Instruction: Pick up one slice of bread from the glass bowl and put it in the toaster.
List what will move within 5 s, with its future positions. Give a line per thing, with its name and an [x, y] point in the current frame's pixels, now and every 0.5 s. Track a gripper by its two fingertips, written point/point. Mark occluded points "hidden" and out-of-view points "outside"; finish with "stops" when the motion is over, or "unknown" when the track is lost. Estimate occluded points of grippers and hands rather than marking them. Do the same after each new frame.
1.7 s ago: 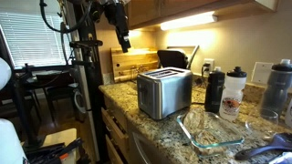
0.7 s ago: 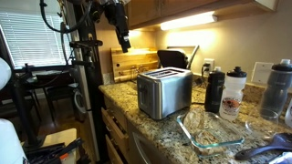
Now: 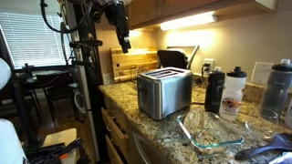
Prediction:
gripper: [129, 48]/[127, 52] [133, 47]/[131, 52] [141, 48]/[140, 54] [151, 53]/[149, 58] [159, 60]/[157, 63] [165, 69]/[163, 70] [172, 76]/[169, 75] [181, 82]/[177, 80] [189, 89]/[183, 85] [192, 95]/[186, 90] [194, 103]/[186, 96]

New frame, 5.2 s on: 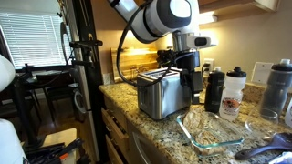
gripper: [195, 104]/[187, 98] [197, 102]/[187, 94] [197, 105]/[186, 97] [197, 110]/[185, 101] [197, 112]/[185, 103] [198, 114]/[186, 105] [205, 118]/[192, 108] [205, 118]/[192, 109] [203, 120]/[191, 111] [201, 120]/[194, 115] [199, 118]/[197, 116]

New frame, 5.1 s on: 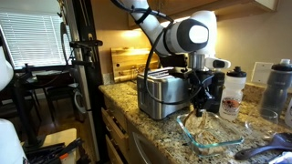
slice of bread: [195, 122] [194, 109] [188, 85] [179, 67] [172, 58] [166, 54] [164, 57] [160, 59] [154, 60] [151, 61] [149, 62]
gripper: [199, 117]/[197, 116] [197, 103]/[195, 102] [191, 81]/[189, 80] [181, 61]/[179, 61] [174, 53]/[172, 53] [167, 49]/[166, 50] [166, 52]/[164, 52] [162, 54]/[161, 54] [156, 55]/[155, 55] [151, 57]/[150, 56] [148, 58]/[147, 58]

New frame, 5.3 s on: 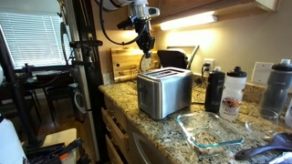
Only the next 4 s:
slice of bread: [147, 63] [149, 63] [152, 63] [154, 64] [158, 65] [162, 66] [164, 67] [164, 67] hidden
gripper: [149, 58]/[148, 58] [153, 56]/[152, 56] [154, 58]/[153, 58] [156, 60]/[154, 60] [160, 61]/[159, 61] [164, 61]/[162, 61] [166, 62]/[165, 62] stops

